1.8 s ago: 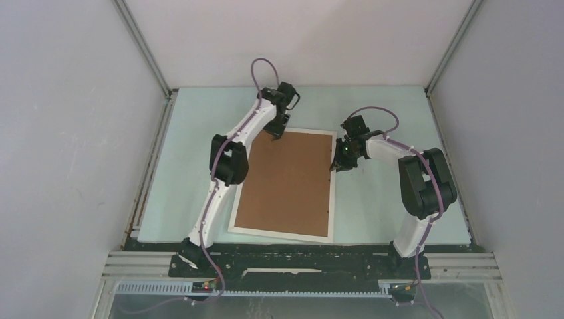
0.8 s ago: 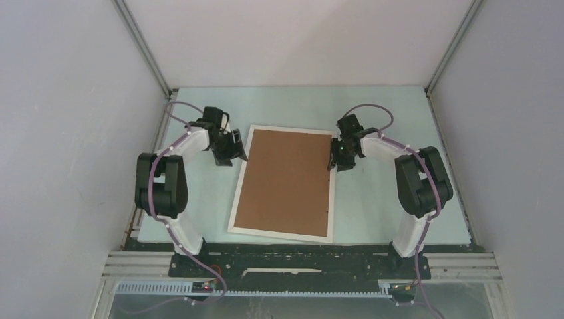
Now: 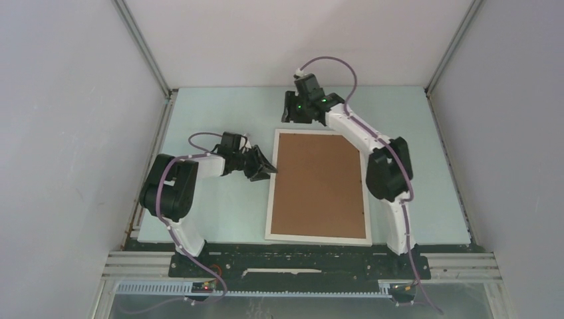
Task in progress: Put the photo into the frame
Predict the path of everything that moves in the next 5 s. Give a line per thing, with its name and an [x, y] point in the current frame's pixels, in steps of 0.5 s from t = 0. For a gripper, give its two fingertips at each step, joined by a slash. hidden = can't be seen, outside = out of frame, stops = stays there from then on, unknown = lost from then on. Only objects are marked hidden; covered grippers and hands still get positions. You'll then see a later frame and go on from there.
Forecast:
robot's left gripper: [271, 175]/[277, 171] [272, 177]/[277, 172] [272, 177]/[278, 173] [273, 177]/[278, 173] [273, 177]/[278, 173] [273, 177]/[278, 173] [273, 177]/[278, 173] [272, 178]/[279, 173] [270, 150]/[282, 143] [270, 134]/[280, 129] [271, 133]/[279, 130]
robot's right gripper: [285, 119]/[297, 120] [283, 131]/[287, 131] [284, 134]/[286, 134] [283, 135]/[285, 135] [283, 135]/[285, 135] [283, 135]/[285, 135] [283, 137]/[285, 137] [282, 137]/[291, 137] [312, 131]/[328, 132] [360, 156]/[368, 160] [359, 155]/[365, 158]

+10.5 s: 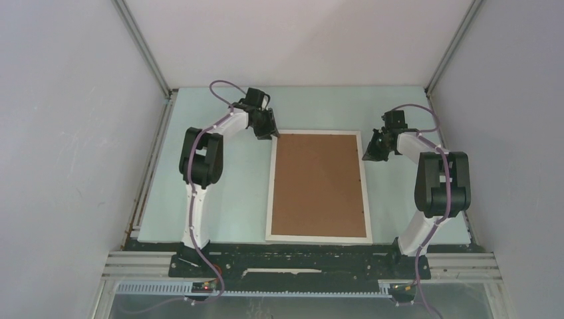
robot's left gripper: [271, 138]/[278, 135] [265, 139]/[275, 135] [268, 137]/[276, 134] [269, 139]/[276, 137] [271, 137]/[277, 135] [272, 137]/[278, 135] [273, 137]/[279, 136] [276, 137]/[290, 138] [257, 153]/[273, 150] [264, 142]/[271, 138] [266, 137]/[271, 135]

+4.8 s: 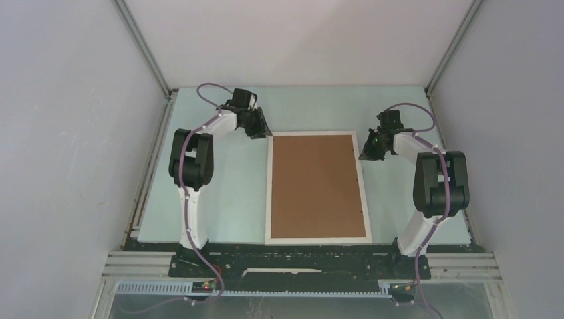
robot's left gripper: [266, 136]/[271, 134] [269, 138]/[274, 136] [269, 141]/[274, 139] [264, 142]/[272, 137] [263, 143]/[269, 140] [264, 143]/[268, 140] [264, 142]/[269, 140] [265, 141]/[270, 140] [268, 140]/[274, 139] [264, 141]/[281, 139] [256, 180]/[269, 176]

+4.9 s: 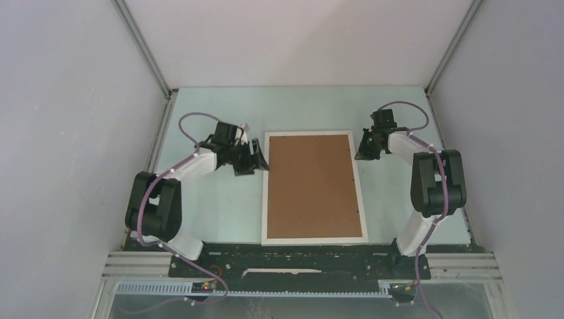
robot's left gripper: [254, 172]/[269, 167] [258, 184]/[266, 179] [259, 184]/[265, 181] [260, 185]/[266, 182] [260, 185]/[266, 182] [266, 176]/[271, 173] [262, 172]/[272, 166] [260, 175]/[265, 172] stops
robot's right gripper: [356, 158]/[356, 158] [356, 158]/[356, 158] [356, 158]/[356, 158] [355, 158]/[355, 158] [354, 167]/[357, 168] stops

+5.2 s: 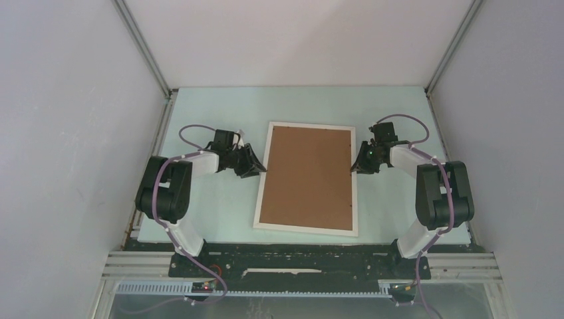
white picture frame with brown backing: [308, 177] [308, 177] [308, 177] [308, 177] [308, 172] [308, 167] stops
robot's left gripper: [259, 173]/[265, 170] [260, 173]/[267, 170] [263, 173]/[269, 170] [262, 173]/[272, 170] [247, 178]/[260, 173] [259, 196]/[267, 191] [260, 201]/[266, 197] stops
robot's right gripper: [352, 170]/[355, 172] [352, 170]/[355, 172] [352, 170]/[355, 171] [352, 170]/[355, 171] [350, 159]/[353, 159] [352, 152]/[354, 153] stops

